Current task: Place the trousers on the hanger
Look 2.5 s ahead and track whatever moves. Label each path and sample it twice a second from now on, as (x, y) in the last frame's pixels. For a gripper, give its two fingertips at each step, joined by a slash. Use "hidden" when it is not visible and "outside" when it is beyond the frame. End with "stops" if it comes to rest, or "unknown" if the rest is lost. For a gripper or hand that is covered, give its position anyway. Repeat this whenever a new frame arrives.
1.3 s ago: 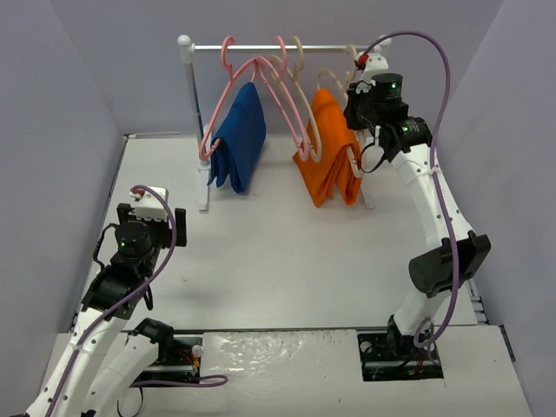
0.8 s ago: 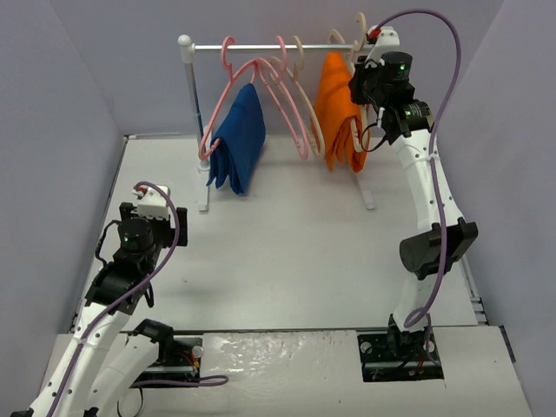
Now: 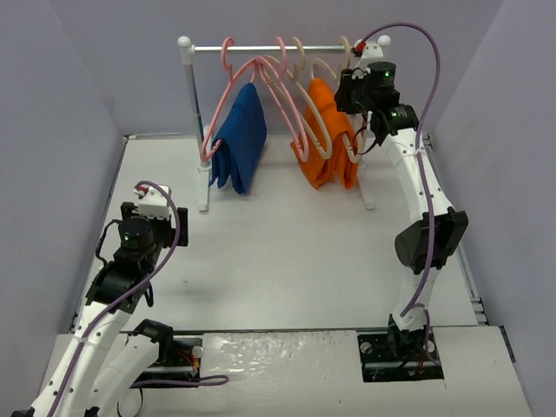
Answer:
robot's left gripper: (150, 216)/(182, 219) (149, 216)/(180, 218) (124, 210)/(162, 208) (123, 238)/(160, 234) (126, 244)/(163, 239) (126, 244)/(162, 239)
robot's right gripper: (337, 95)/(341, 95) (350, 90)/(386, 87) (418, 179)/(461, 184) (423, 217)/(465, 223) (419, 220)/(460, 227) (419, 220)/(460, 227)

